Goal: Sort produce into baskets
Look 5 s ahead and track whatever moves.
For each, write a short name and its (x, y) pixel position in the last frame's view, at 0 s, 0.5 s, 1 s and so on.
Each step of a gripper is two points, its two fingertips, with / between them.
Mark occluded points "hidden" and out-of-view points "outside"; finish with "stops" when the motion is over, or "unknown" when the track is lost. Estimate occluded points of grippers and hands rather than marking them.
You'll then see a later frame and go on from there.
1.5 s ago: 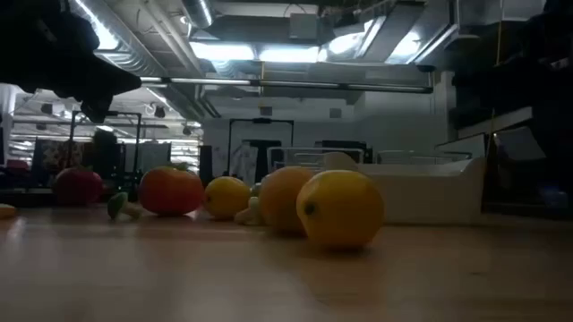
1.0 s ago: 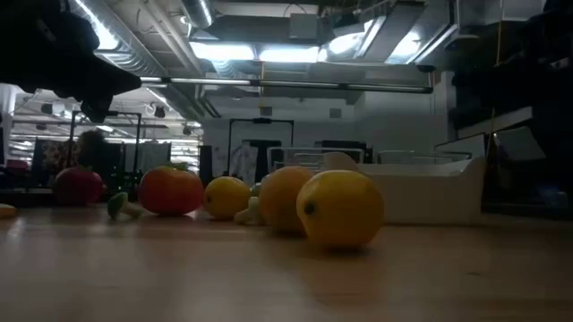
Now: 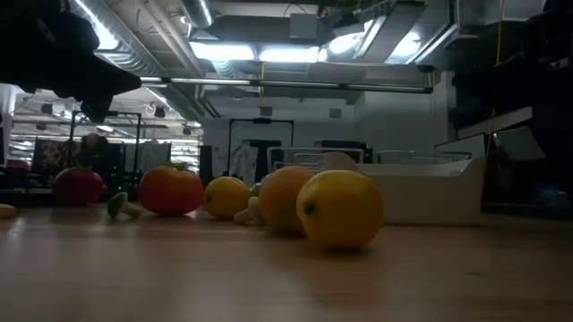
robot's left gripper: (140, 85)/(140, 84) (140, 85)/(140, 84) (140, 85)/(140, 84) (140, 85)/(140, 84) (140, 85)/(140, 84) (140, 85)/(140, 84) (140, 85)/(140, 84) (141, 87)/(141, 86) (142, 90)/(141, 88) (143, 93)/(142, 92) (145, 103)/(144, 102)
robot's right gripper: (453, 88)/(452, 88) (453, 87)/(452, 88) (453, 87)/(452, 87) (455, 65)/(445, 90) (468, 17)/(446, 62) outside/(413, 14) (397, 36)/(350, 64) (409, 97)/(328, 100) (397, 138)/(310, 131) (401, 151)/(301, 140) (401, 167)/(296, 160)

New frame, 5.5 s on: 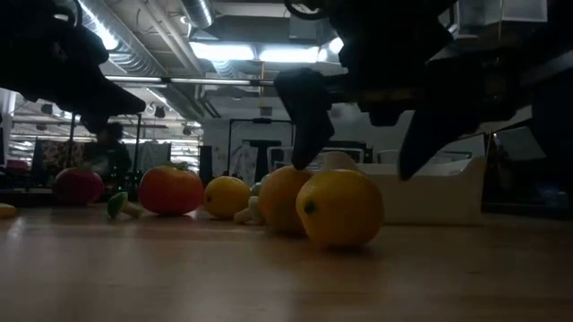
large yellow lemon: (340, 209) (339, 207) (338, 205) (341, 206) (330, 204) (326, 204) (316, 204) (304, 205) (297, 206) (291, 206) (286, 206)
robot's left gripper: (145, 109)/(144, 108) (147, 110)/(147, 109) (147, 110)/(147, 109) (147, 110)/(147, 109) (150, 100)/(150, 99) (153, 91)/(153, 90) (176, 73)/(175, 72) (216, 70)/(216, 69) (222, 121)/(222, 119) (224, 117)/(224, 116) (232, 121)/(231, 120)
robot's right gripper: (386, 179)/(291, 171) (387, 194)/(295, 178) (375, 197)/(303, 182) (381, 199)/(306, 180) (367, 201)/(299, 184) (366, 200)/(299, 184) (354, 198)/(292, 180) (341, 194)/(283, 176) (338, 193)/(281, 175) (316, 182)/(280, 174) (285, 89)/(274, 121)

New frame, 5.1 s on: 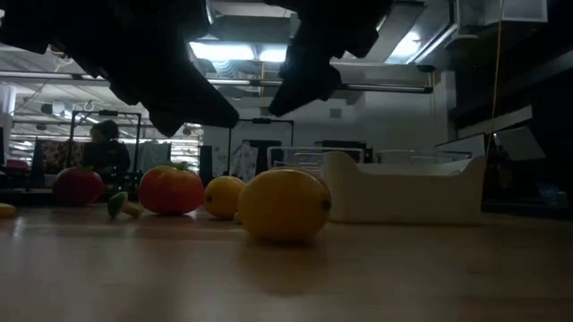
orange fruit: (293, 199) (293, 199) (293, 199) (293, 199) (297, 198) (301, 197) (302, 197) (282, 182) (282, 137) (315, 116) (352, 124)
robot's left gripper: (234, 122)/(234, 121) (234, 122)/(234, 121) (238, 125)/(238, 124) (238, 126)/(237, 125) (237, 126)/(237, 125) (238, 125)/(238, 124) (238, 124)/(238, 123) (225, 89)/(225, 88) (205, 56)/(204, 55) (202, 52)/(201, 51) (202, 52)/(201, 51)
robot's right gripper: (278, 79)/(271, 114) (265, 62)/(268, 90) (284, 127)/(280, 132) (287, 162)/(281, 163) (288, 194)/(282, 191) (292, 197)/(284, 193) (290, 197)/(284, 193) (266, 168)/(264, 169) (265, 111)/(261, 118) (308, 106)/(299, 111) (346, 122)/(334, 121)

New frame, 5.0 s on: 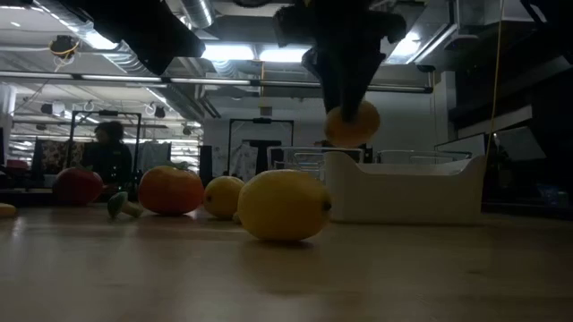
orange fruit: (352, 124) (366, 161) (368, 177) hidden hidden hidden hidden hidden hidden hidden hidden
robot's left gripper: (202, 52)/(201, 51) (202, 52)/(201, 51) (202, 52)/(201, 51) (202, 52)/(201, 51) (204, 56)/(199, 47) (228, 84)/(225, 65) (219, 134)/(228, 121) (214, 141)/(220, 133) (211, 140)/(215, 127) (212, 141)/(215, 133) (212, 141)/(215, 133)
robot's right gripper: (346, 122)/(334, 121) (356, 166)/(347, 162) (354, 185)/(346, 180) (356, 186)/(345, 180) (357, 187)/(345, 179) (359, 186)/(346, 179) (359, 186)/(347, 179) (350, 174)/(340, 168) (342, 145)/(334, 143) (333, 141)/(328, 140) (310, 80)/(307, 95)

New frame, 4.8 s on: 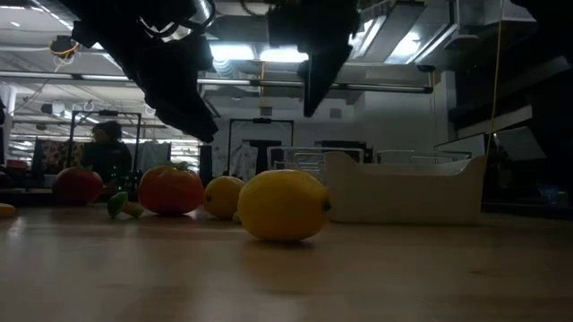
large yellow lemon: (285, 206) (285, 206) (285, 206) (285, 206) (285, 206) (286, 205) (287, 205) (288, 205) (291, 202) (313, 178) (365, 122)
robot's right gripper: (312, 105)/(308, 116) (318, 55)/(314, 82) (319, 7)/(323, 56) (284, 65)/(312, 108) (284, 126)/(315, 156) (271, 137)/(304, 164) (270, 183)/(304, 202) (275, 192)/(299, 204) (282, 195)/(295, 203) (306, 150)/(315, 163) (366, 102)/(367, 103)

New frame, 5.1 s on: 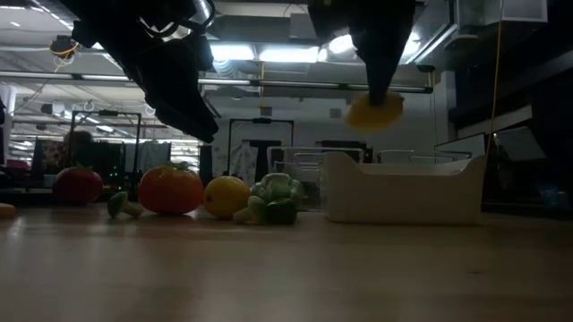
large yellow lemon: (375, 111) (376, 156) (369, 179) hidden hidden hidden hidden hidden hidden hidden hidden
robot's left gripper: (212, 142)/(215, 132) (212, 142)/(215, 132) (212, 141)/(215, 132) (212, 141)/(215, 132) (214, 140)/(213, 134) (216, 137)/(211, 134) (203, 127)/(199, 121) (197, 115)/(192, 108) (171, 128)/(167, 115) (166, 129)/(168, 109) (162, 150)/(167, 136)
robot's right gripper: (375, 107)/(376, 107) (375, 151)/(372, 149) (362, 176)/(358, 173) (362, 178)/(357, 175) (363, 179)/(356, 174) (312, 124)/(313, 128) (203, 46)/(222, 66) (195, 34)/(214, 56) stops

